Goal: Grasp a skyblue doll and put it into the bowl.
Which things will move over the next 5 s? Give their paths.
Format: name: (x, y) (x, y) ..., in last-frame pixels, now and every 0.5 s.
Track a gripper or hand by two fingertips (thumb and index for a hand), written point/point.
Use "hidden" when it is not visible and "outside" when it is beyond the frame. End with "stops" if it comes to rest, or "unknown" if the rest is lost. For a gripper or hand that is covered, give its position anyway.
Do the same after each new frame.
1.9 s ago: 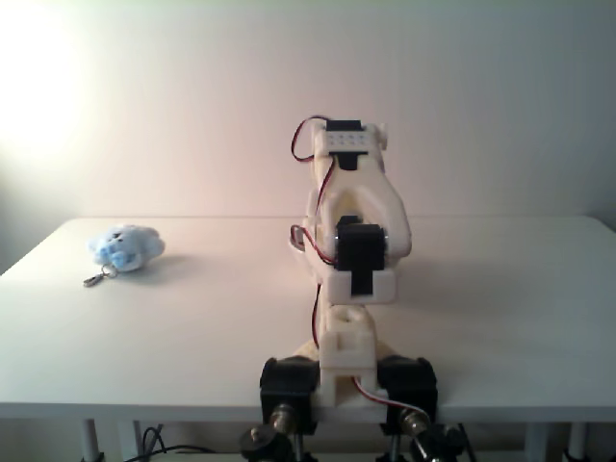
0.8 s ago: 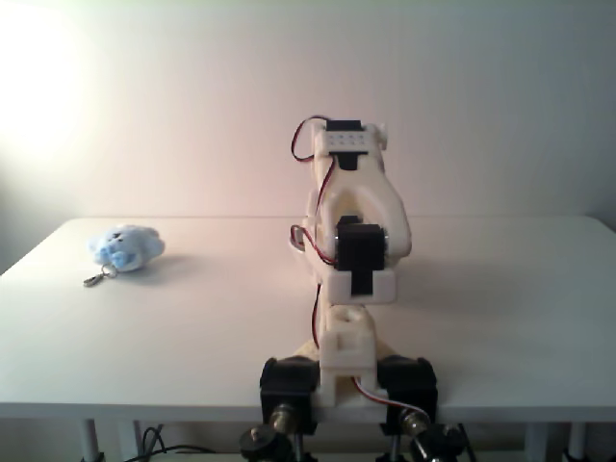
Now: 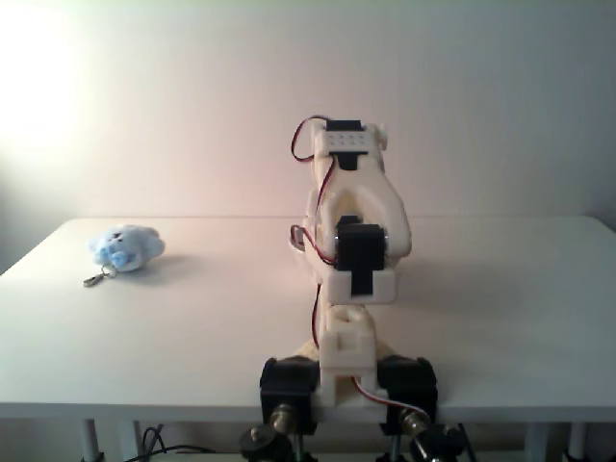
white robot gripper: (332, 271)/(340, 271) (332, 271)/(340, 271) (331, 245)/(340, 245) (330, 203)/(339, 203) (327, 138)/(338, 138) (293, 103)/(333, 107) (250, 80)/(329, 92) (216, 55)/(309, 78) (176, 54)/(265, 82) (131, 98)/(213, 123) (102, 159)/(187, 184)

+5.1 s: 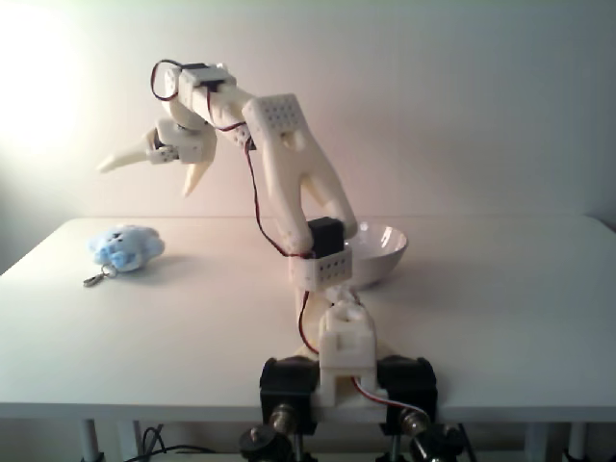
sky-blue plush doll keychain: (126, 248) (126, 248) (125, 248) (122, 251) (120, 252) (125, 251) (133, 249) (138, 240) (153, 206) (179, 152) (226, 112)
white robot gripper: (98, 170)/(185, 196) (81, 203)/(164, 224) (65, 222)/(147, 244) (66, 235)/(145, 255) (67, 240)/(144, 260) (87, 252)/(144, 260) (108, 259)/(144, 258) (114, 250)/(147, 249) (130, 215)/(162, 214) (156, 160)/(186, 159) (205, 118)/(234, 117)
human hand: outside outside (612, 186)/(607, 173) (613, 193)/(607, 180) (600, 198)/(599, 181) (601, 195)/(600, 157) outside outside (614, 117)/(609, 103) outside outside

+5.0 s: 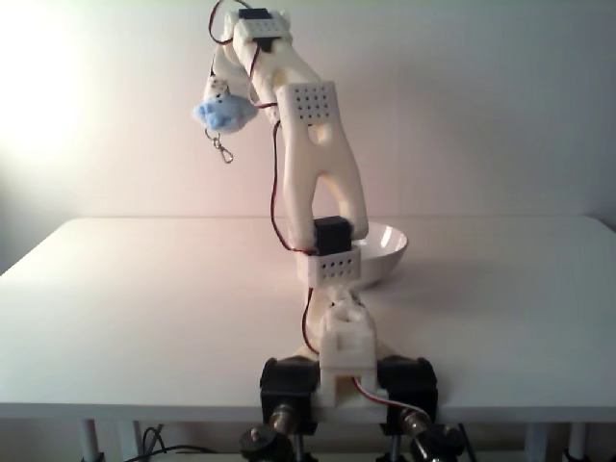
sky-blue plush doll keychain: (226, 112) (296, 95) (312, 115) (324, 166) (352, 193) (356, 203) (354, 210) (351, 222) (347, 246) stops
white robot gripper: (205, 118)/(234, 117) (280, 101)/(308, 100) (296, 122)/(324, 121) (310, 172)/(336, 172) (338, 200)/(365, 200) (341, 211)/(369, 211) (337, 218)/(366, 218) (329, 222)/(363, 223) (313, 203)/(363, 210) (307, 145)/(364, 153) (297, 131)/(364, 141)

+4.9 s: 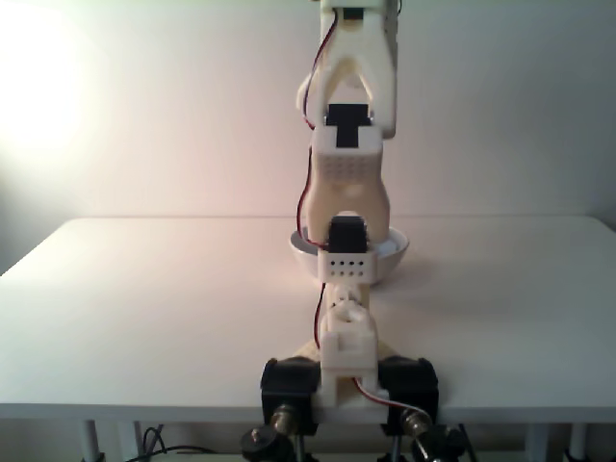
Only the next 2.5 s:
sky-blue plush doll keychain: (349, 246) hidden hidden (414, 245) (428, 250) (428, 250)
white ceramic bowl: (348, 253) (348, 253) (348, 253) (399, 256) (412, 258) (412, 258)
white robot gripper: (298, 108)/(365, 117) (290, 221)/(362, 234) (300, 277)/(362, 283) (339, 287)/(358, 287) (350, 284)/(358, 284) (350, 272)/(359, 272)

